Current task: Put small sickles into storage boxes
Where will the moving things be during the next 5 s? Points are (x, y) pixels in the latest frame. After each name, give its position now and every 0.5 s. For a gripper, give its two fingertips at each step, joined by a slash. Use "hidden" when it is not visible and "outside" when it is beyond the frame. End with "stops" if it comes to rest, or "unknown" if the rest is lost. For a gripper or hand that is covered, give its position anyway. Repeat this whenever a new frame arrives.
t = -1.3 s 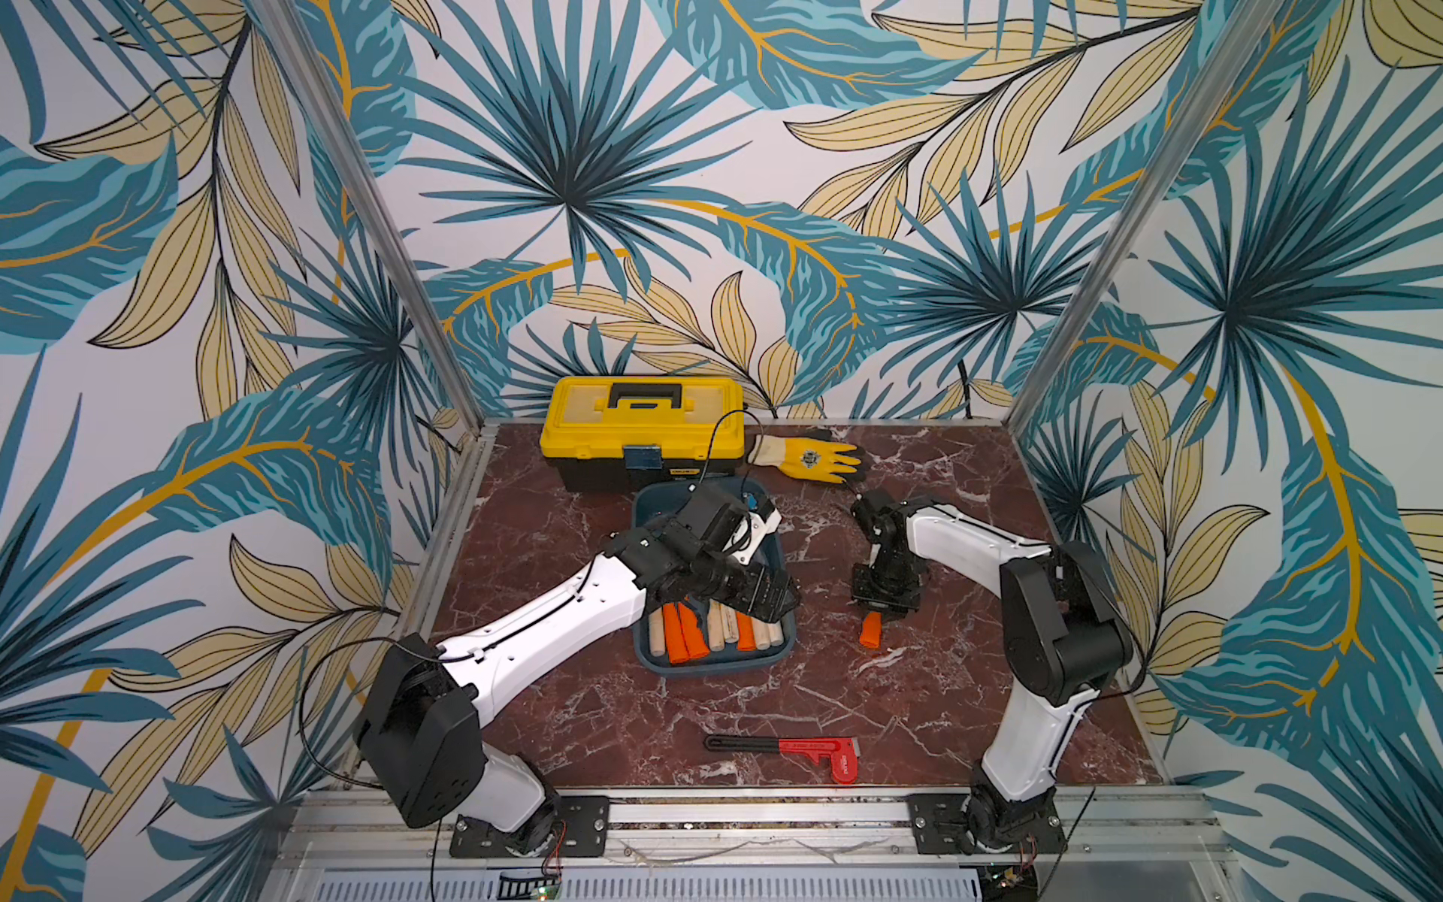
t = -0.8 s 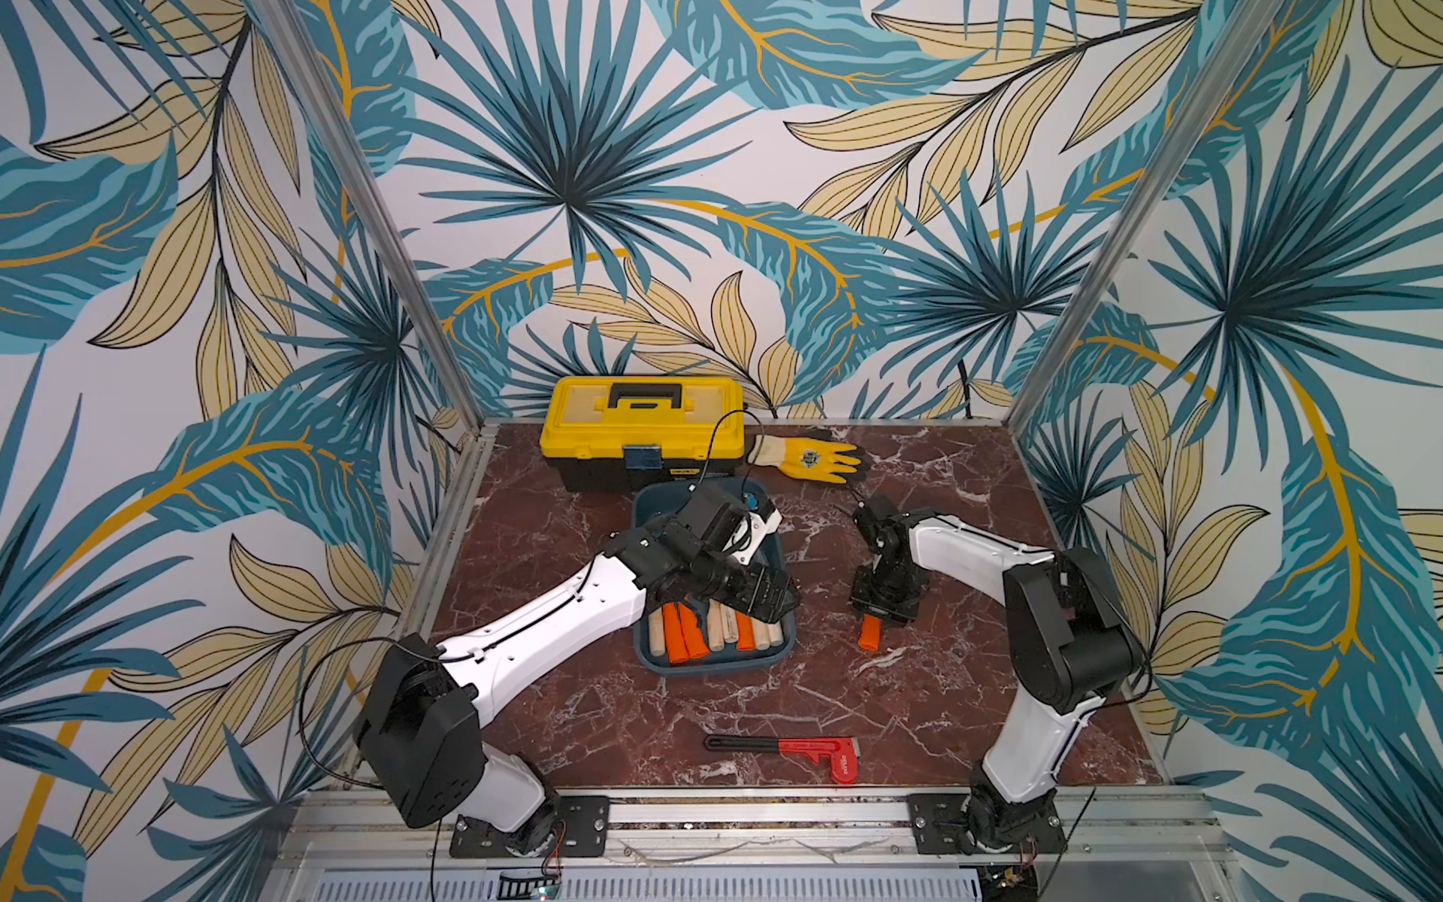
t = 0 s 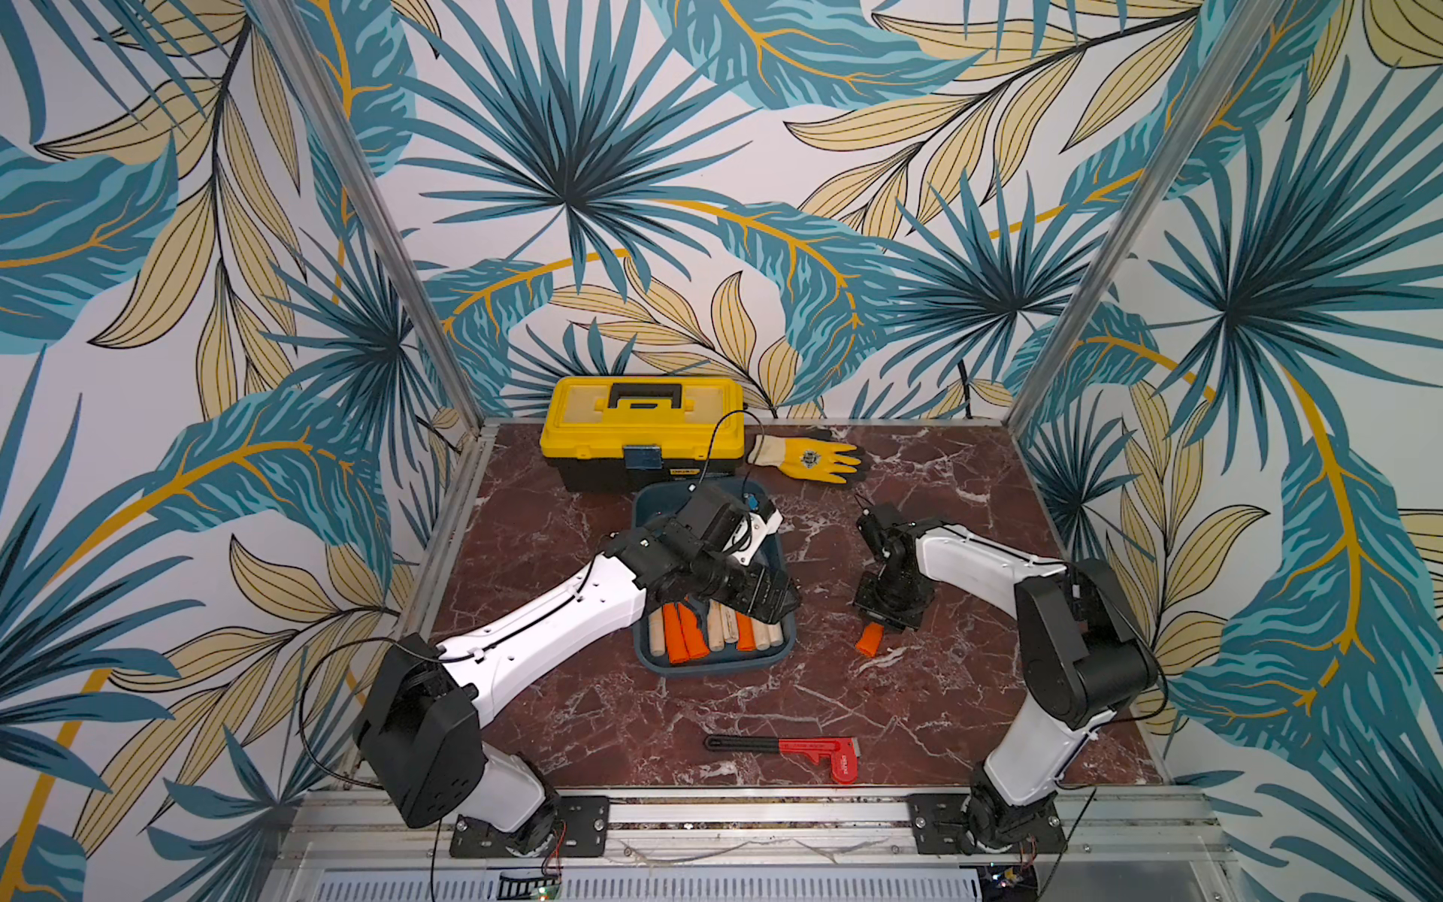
small sickle with orange handle: (879, 602) (882, 604) (867, 582) (807, 583) (741, 590) (704, 593) stops
left gripper: (780, 620)/(800, 593) (778, 620)/(798, 591) (758, 624)/(781, 587) (723, 640)/(740, 599) (685, 658)/(697, 614) (667, 667)/(676, 622) (671, 665)/(680, 620) (658, 603)/(663, 556) (626, 574)/(622, 532) (590, 563)/(584, 529) (585, 577)/(578, 546)
right gripper: (863, 616)/(886, 622) (866, 618)/(888, 625) (853, 595)/(875, 602) (796, 595)/(817, 601) (733, 600)/(753, 605) (697, 601)/(719, 606) (693, 600)/(717, 605) (757, 553)/(758, 516) (877, 558)/(882, 518) (911, 573)/(921, 539) (920, 577)/(929, 544)

